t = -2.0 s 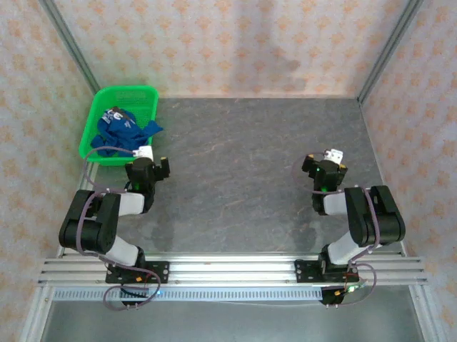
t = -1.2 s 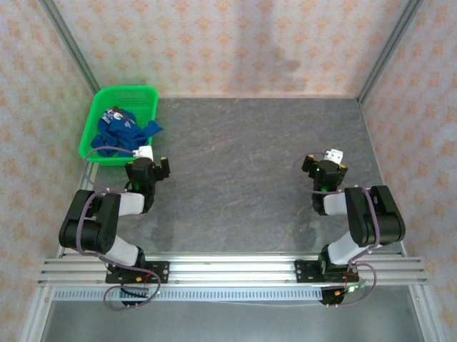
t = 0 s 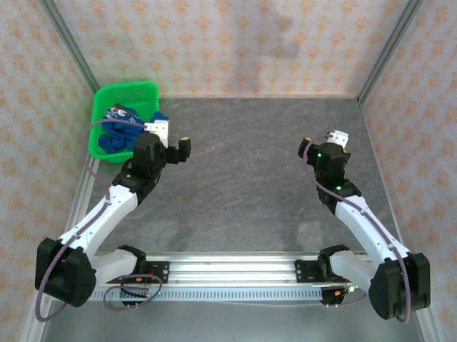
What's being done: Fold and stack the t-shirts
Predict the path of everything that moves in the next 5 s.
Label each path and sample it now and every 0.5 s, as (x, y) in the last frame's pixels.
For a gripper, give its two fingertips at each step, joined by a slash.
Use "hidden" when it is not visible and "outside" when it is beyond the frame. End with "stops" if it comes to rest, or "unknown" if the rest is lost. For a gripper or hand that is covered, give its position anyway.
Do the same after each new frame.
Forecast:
blue printed t-shirt: (127, 130) (127, 130) (127, 130) (127, 130) (129, 128) (136, 116) (166, 86) (220, 92) (235, 131) (224, 153) (224, 153)
robot's left gripper: (157, 136)/(184, 138) (120, 100)/(147, 90) (138, 135)/(152, 127) (144, 137)/(151, 133) (147, 137)/(147, 137) (133, 90)/(133, 90) (144, 4)/(144, 4) outside (203, 71)/(203, 71) (174, 134)/(183, 124) (184, 160)/(202, 148)
robot's right gripper: (310, 141)/(336, 149) (249, 142)/(275, 143) (219, 144)/(243, 146) (220, 146)/(244, 148) (220, 145)/(245, 147) (221, 143)/(245, 145) (233, 124)/(256, 130) (273, 106)/(292, 120) (265, 133)/(284, 143) (249, 165)/(270, 168) (239, 164)/(258, 169)

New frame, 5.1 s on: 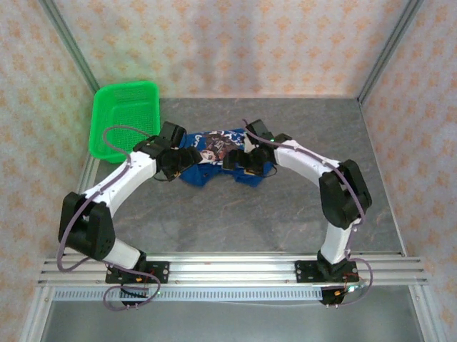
blue printed t-shirt: (224, 153) (224, 153) (232, 150) (232, 150) (232, 150) (232, 150) (236, 149) (243, 146) (256, 167) (259, 172) (260, 172)
robot's left gripper: (179, 171)/(197, 160) (170, 160)/(187, 148) (167, 166)/(183, 154) (182, 160)/(198, 150) (188, 150)/(200, 143) (194, 157)/(195, 156) (191, 156)/(191, 156) (206, 161)/(207, 160) (205, 183)/(223, 178) (204, 174)/(220, 168) (213, 191)/(228, 185)
robot's right gripper: (226, 167)/(245, 172) (218, 170)/(229, 177) (258, 167)/(260, 168) (255, 160)/(266, 166) (232, 172)/(243, 179) (228, 172)/(236, 177) (235, 172)/(235, 172) (259, 153)/(259, 153) (298, 196)/(298, 196) (291, 194)/(303, 202) (289, 209)/(300, 218)

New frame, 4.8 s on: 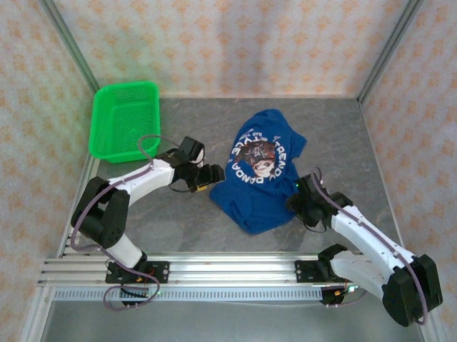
blue printed t-shirt: (259, 172) (261, 172) (252, 143) (222, 112) (224, 128) (223, 143) (229, 145) (248, 152) (263, 160) stops
robot's left gripper: (207, 185)/(223, 179) (223, 192)/(228, 190) (218, 131)/(218, 131) (184, 49)/(184, 48) (189, 94)/(189, 94) (180, 98)/(180, 98) (186, 70)/(187, 70) (220, 86)/(236, 81) (178, 118)/(200, 112) (168, 164)/(185, 158) (165, 159)/(179, 154)
robot's right gripper: (291, 205)/(303, 215) (293, 212)/(295, 215) (279, 147)/(279, 147) (284, 79)/(284, 79) (289, 107)/(289, 107) (290, 128)/(290, 128) (290, 118)/(290, 118) (312, 118)/(314, 121) (305, 136)/(315, 149) (283, 205)/(295, 218) (283, 206)/(296, 220)

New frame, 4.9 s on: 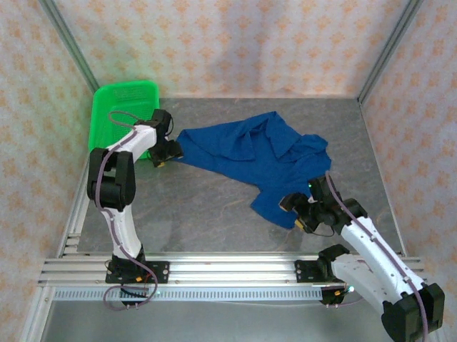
blue printed t-shirt: (263, 160) (263, 160) (263, 160) (263, 160) (263, 160) (264, 160) (265, 159) (263, 156) (258, 149) (253, 139) (244, 111)
green plastic basket: (125, 121) (119, 119) (114, 118) stops
robot's left gripper: (164, 163)/(178, 157) (165, 154)/(176, 149) (154, 157)/(168, 150) (162, 156)/(175, 149) (169, 158)/(177, 154) (183, 156)/(183, 156) (181, 148)/(181, 148) (175, 139)/(175, 139) (161, 76)/(161, 76) (140, 38)/(140, 38) (154, 28)/(154, 28)
robot's right gripper: (283, 206)/(296, 221) (284, 204)/(296, 218) (285, 204)/(298, 218) (285, 204)/(298, 219) (286, 206)/(299, 221) (286, 222)/(298, 235) (288, 223)/(292, 228) (303, 195)/(303, 195) (336, 127)/(336, 127) (361, 68)/(362, 68) (349, 50)/(349, 50)

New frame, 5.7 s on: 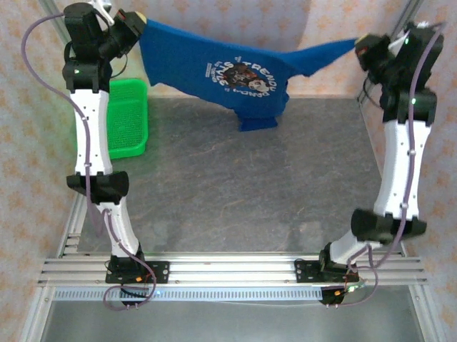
blue printed t-shirt: (231, 71) (231, 133) (229, 181) (229, 183) (229, 183) (229, 182) stops
robot's left gripper: (141, 18)/(141, 18) (160, 159)/(160, 159) (148, 202)/(148, 202) (146, 208)/(146, 208) (146, 208)/(146, 208) (146, 205)/(146, 205) (146, 197)/(146, 197) (145, 198)/(145, 198) (145, 199)/(145, 199) (146, 198)/(146, 198) (138, 185)/(155, 173)
robot's right gripper: (360, 41)/(360, 41) (331, 171)/(331, 171) (325, 209)/(325, 209) (317, 214)/(317, 214) (313, 205)/(313, 205) (308, 197)/(308, 197) (310, 185)/(310, 185) (310, 179)/(310, 179) (307, 174)/(307, 174) (303, 166)/(303, 166) (293, 143)/(306, 150)

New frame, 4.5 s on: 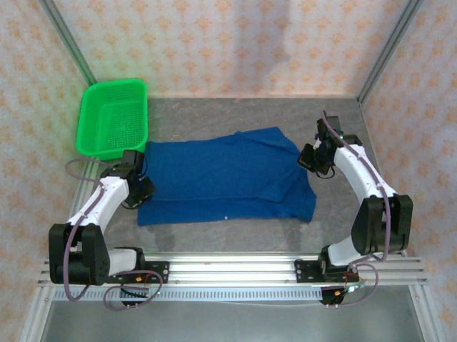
robot's left gripper: (146, 198)/(146, 198) (138, 184)/(154, 172) (141, 204)/(157, 191) (148, 211)/(161, 200) (145, 213)/(158, 203) (147, 203)/(162, 190) (165, 170)/(188, 161) (173, 166)/(199, 163) (165, 172)/(192, 170) (160, 177)/(186, 175) (158, 181)/(184, 177)
robot's right gripper: (303, 165)/(303, 165) (293, 141)/(306, 149) (301, 189)/(313, 200) (302, 209)/(307, 214) (317, 211)/(317, 211) (309, 200)/(316, 206) (284, 188)/(300, 195) (276, 183)/(293, 184) (267, 189)/(282, 187) (268, 197)/(282, 195) (271, 200)/(285, 198)

